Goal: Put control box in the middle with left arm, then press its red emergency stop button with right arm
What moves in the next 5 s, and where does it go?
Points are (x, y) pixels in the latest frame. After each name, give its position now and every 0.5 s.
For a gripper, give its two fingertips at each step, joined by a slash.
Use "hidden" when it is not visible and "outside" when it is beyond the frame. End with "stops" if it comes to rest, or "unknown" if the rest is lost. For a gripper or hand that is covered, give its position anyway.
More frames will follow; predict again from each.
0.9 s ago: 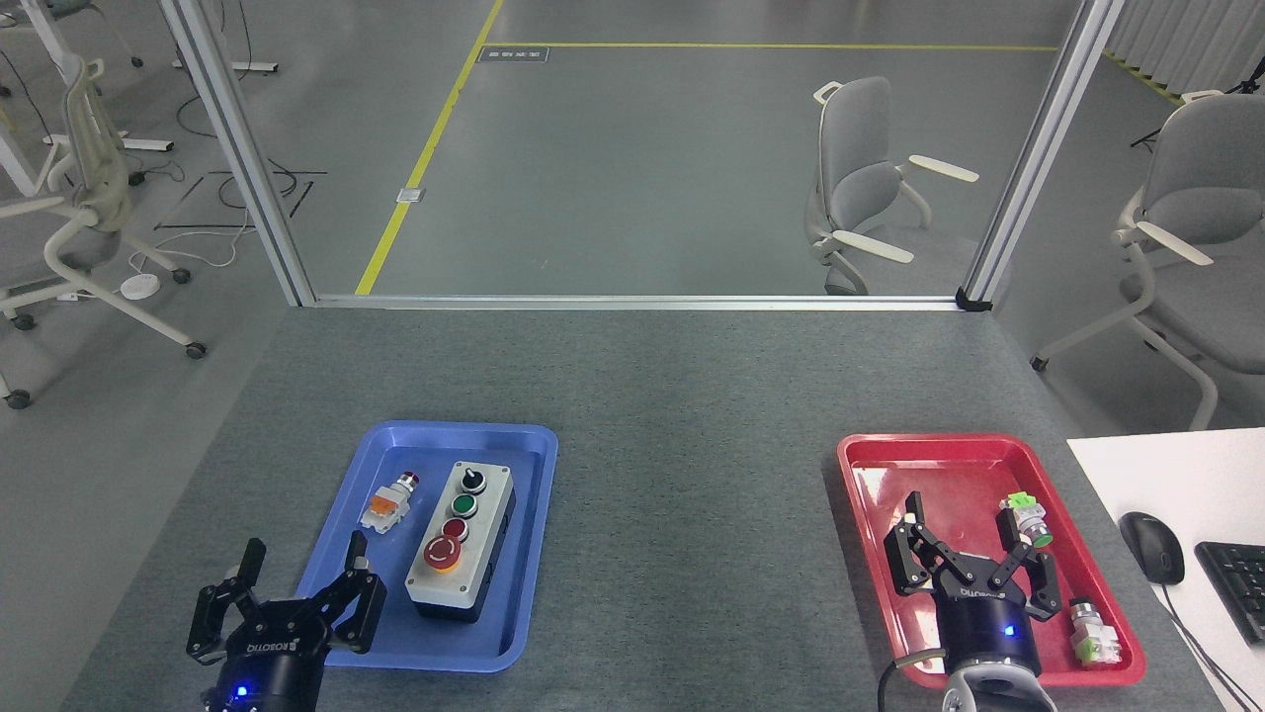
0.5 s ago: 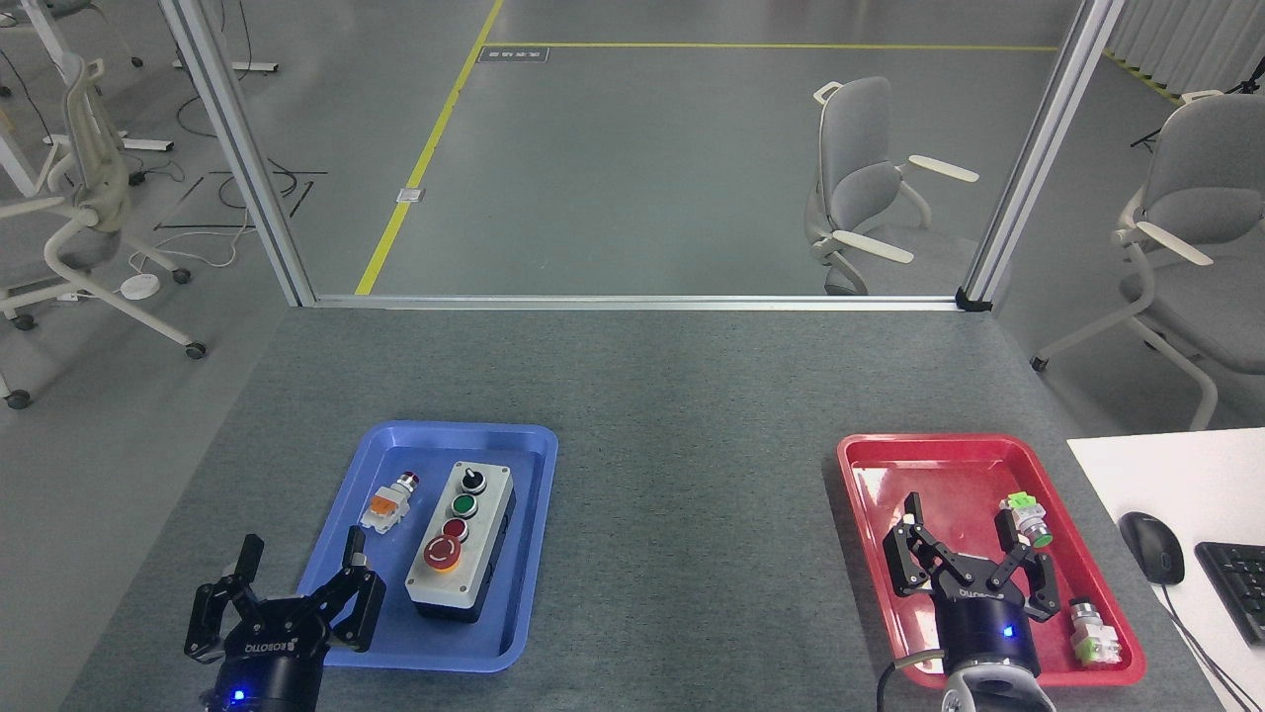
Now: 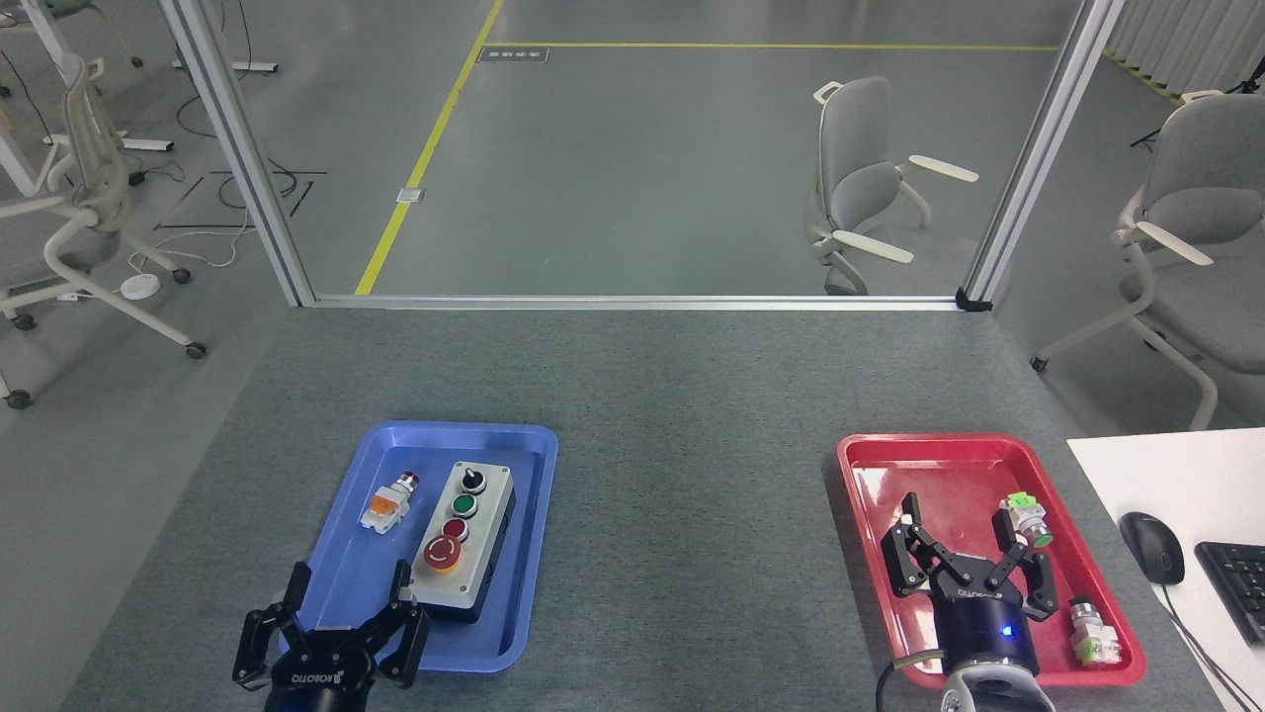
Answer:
grey control box with buttons: (461, 540) (461, 540) (461, 540) (461, 540) (459, 539) (455, 539) (457, 540) (467, 537) (478, 529) (459, 491) (587, 465)
robot's left gripper: (299, 563)/(391, 558) (372, 587)/(460, 590) (383, 574)/(467, 578) (412, 569)/(492, 577) (421, 555)/(498, 564) (390, 550)/(469, 559) (388, 565)/(466, 574) (426, 552)/(501, 562) (471, 553)/(472, 554) (441, 500)/(441, 500) (579, 475)/(579, 475)

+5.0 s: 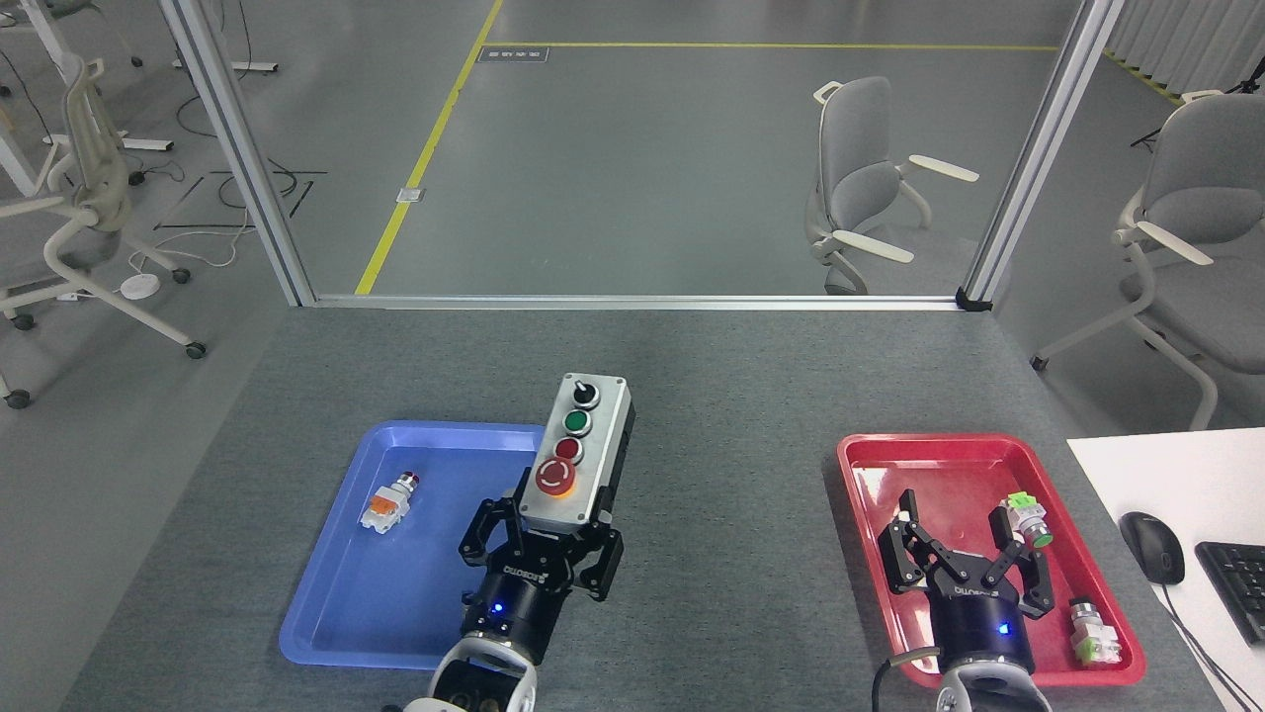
grey control box with buttons: (577, 459) (700, 542) (744, 571) (733, 568) (708, 564) stops
robot's left gripper: (563, 470)/(563, 470) (708, 542)/(708, 542) (735, 579)/(735, 579) (686, 552)/(750, 601) (622, 563)/(687, 609) (489, 581)/(561, 619) (260, 515)/(341, 515) (232, 498)/(314, 479) (238, 497)/(319, 477) (234, 493)/(316, 474) (254, 506)/(335, 488)
robot's right gripper: (990, 510)/(907, 496) (993, 510)/(910, 496) (992, 511)/(910, 496) (990, 511)/(908, 497) (972, 497)/(915, 488) (822, 449)/(822, 449) (703, 500)/(703, 500) (669, 532)/(669, 532) (667, 564)/(667, 564) (741, 519)/(681, 546) (943, 429)/(866, 422)

